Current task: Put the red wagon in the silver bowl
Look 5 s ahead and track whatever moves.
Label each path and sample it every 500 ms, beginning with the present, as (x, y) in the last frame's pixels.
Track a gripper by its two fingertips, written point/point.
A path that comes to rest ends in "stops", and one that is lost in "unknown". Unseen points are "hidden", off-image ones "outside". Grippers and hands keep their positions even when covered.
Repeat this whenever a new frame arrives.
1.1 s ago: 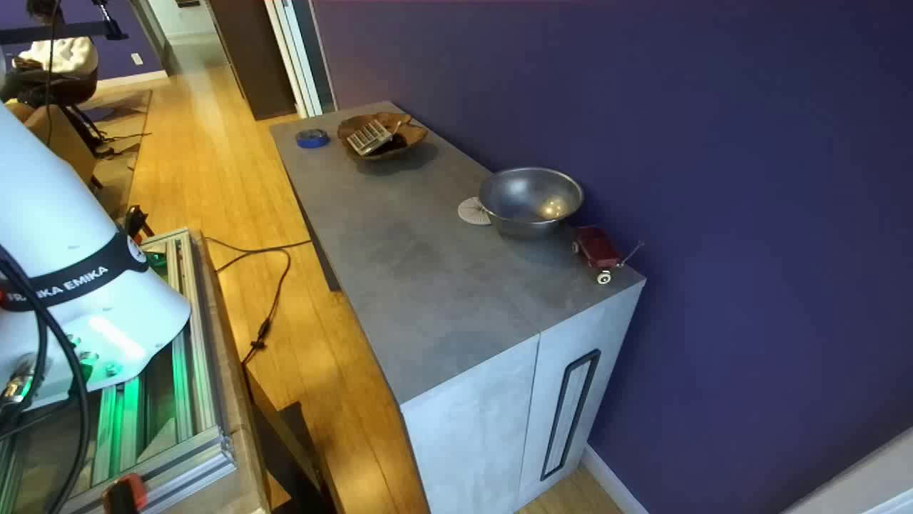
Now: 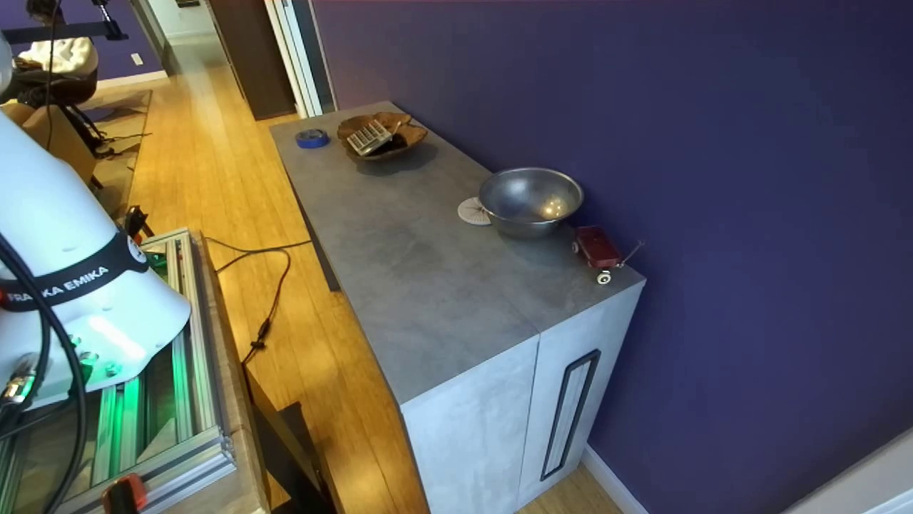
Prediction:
gripper: outside outside outside (472, 119)/(492, 83) (508, 254)/(542, 215) (517, 278)/(550, 243) (543, 259)/(574, 225) (567, 255)/(588, 233) (576, 263)/(594, 246) (587, 265)/(594, 259) (600, 274)/(602, 272)

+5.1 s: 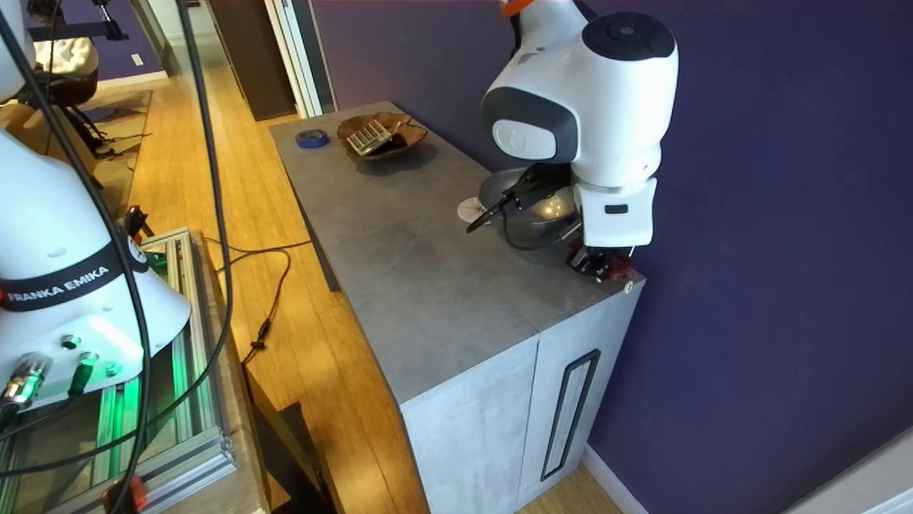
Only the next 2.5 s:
red toy wagon: (605, 263) (565, 223) (512, 153) (517, 152) (535, 194) (529, 211)
gripper: (600, 276)/(602, 275) (570, 247)/(572, 245) (511, 156)/(511, 154) (526, 158)/(526, 157) (543, 204)/(544, 203) (535, 214)/(542, 196)

